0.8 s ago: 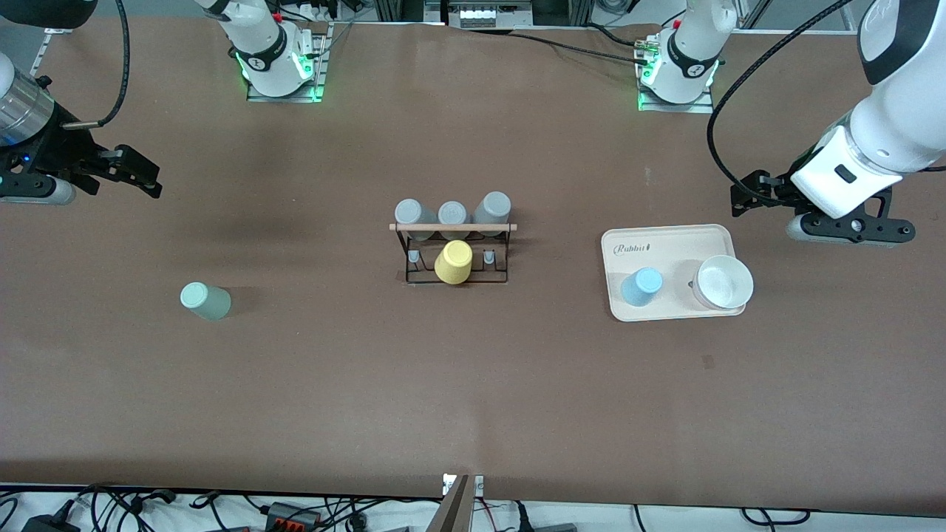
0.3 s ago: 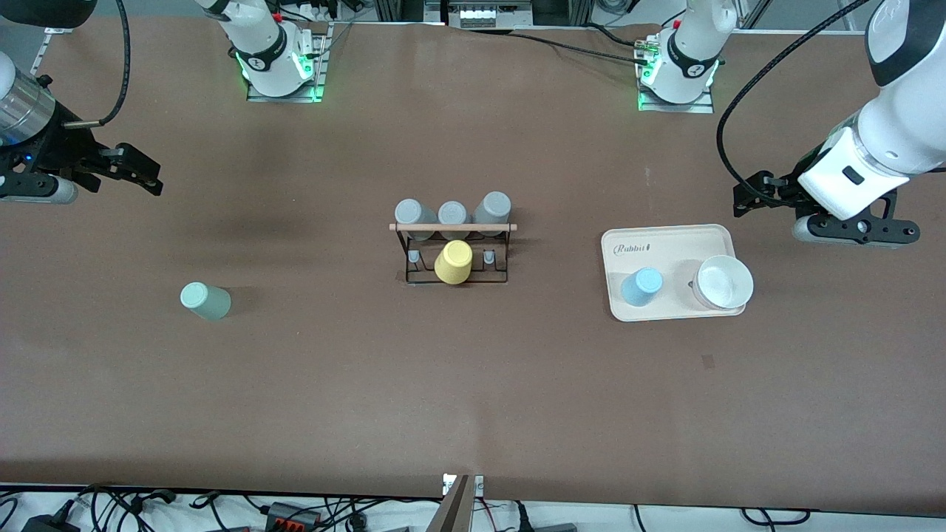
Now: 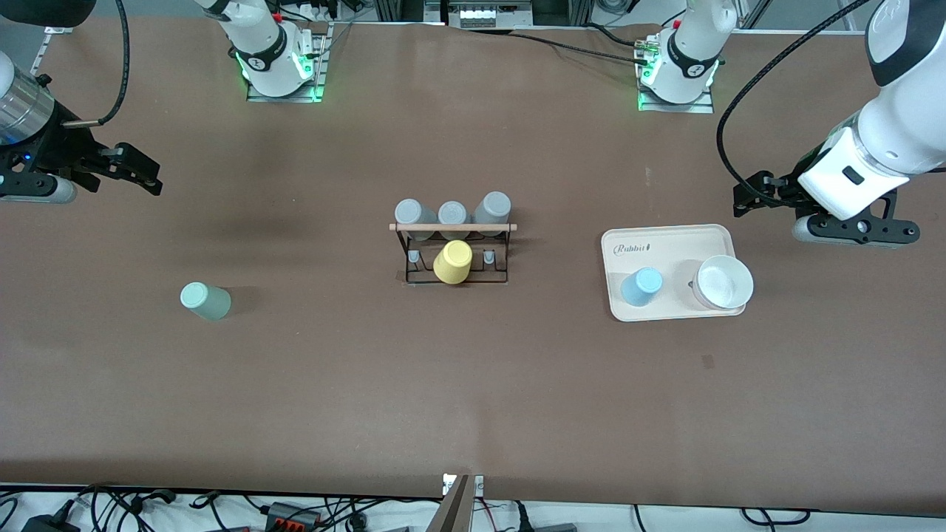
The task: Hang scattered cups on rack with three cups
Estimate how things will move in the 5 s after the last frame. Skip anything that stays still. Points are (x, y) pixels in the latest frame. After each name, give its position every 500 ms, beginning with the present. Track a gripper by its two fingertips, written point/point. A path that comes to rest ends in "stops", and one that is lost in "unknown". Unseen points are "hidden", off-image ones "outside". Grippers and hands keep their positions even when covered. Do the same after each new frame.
light blue cup: (640, 287) (640, 287) (640, 287) (640, 287) (640, 287) (640, 287) (639, 289) (629, 295) (570, 287) (510, 284) (497, 276)
robot's left gripper: (736, 212)/(793, 216) (719, 226)/(773, 231) (665, 289)/(709, 294) (641, 290)/(681, 294) (627, 284)/(667, 288) (626, 285)/(664, 288) (633, 285)/(658, 289) (625, 290)/(651, 297) (560, 274)/(590, 282) (501, 275)/(532, 280) (486, 263)/(516, 268)
robot's right gripper: (98, 187)/(156, 190) (109, 194)/(165, 197) (143, 227)/(192, 230) (156, 254)/(203, 258) (158, 275)/(203, 277) (159, 289)/(202, 290) (168, 295)/(209, 296) (175, 297)/(215, 298) (183, 299)/(210, 298) (183, 303)/(210, 302) (162, 300)/(192, 299)

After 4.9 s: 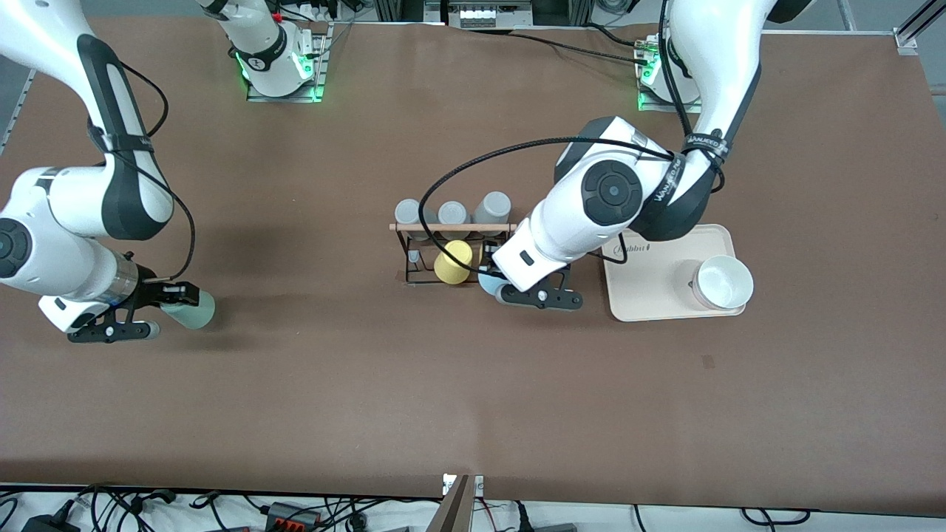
pale green cup: (188, 306) (191, 291) (195, 276) (232, 272) (299, 261) (353, 260) (402, 262) (413, 263) stops
light blue cup: (497, 276) hidden hidden (486, 257) stops
robot's left gripper: (489, 266)/(519, 270) (478, 255)/(507, 259) (480, 255)/(509, 260) (486, 265)/(518, 267) (580, 296)/(627, 289) (683, 260)/(734, 252) (704, 220)/(760, 211) (707, 201)/(762, 192) (730, 208)/(784, 201) (741, 210)/(798, 203) (740, 208)/(797, 201)
robot's right gripper: (163, 303)/(193, 301) (164, 290)/(195, 287) (167, 273)/(200, 271) (205, 267)/(238, 269) (273, 251)/(307, 255) (343, 236)/(375, 244) (382, 249)/(412, 256) (392, 248)/(422, 254) (398, 248)/(426, 254) (403, 250)/(432, 256) (375, 262)/(420, 269)

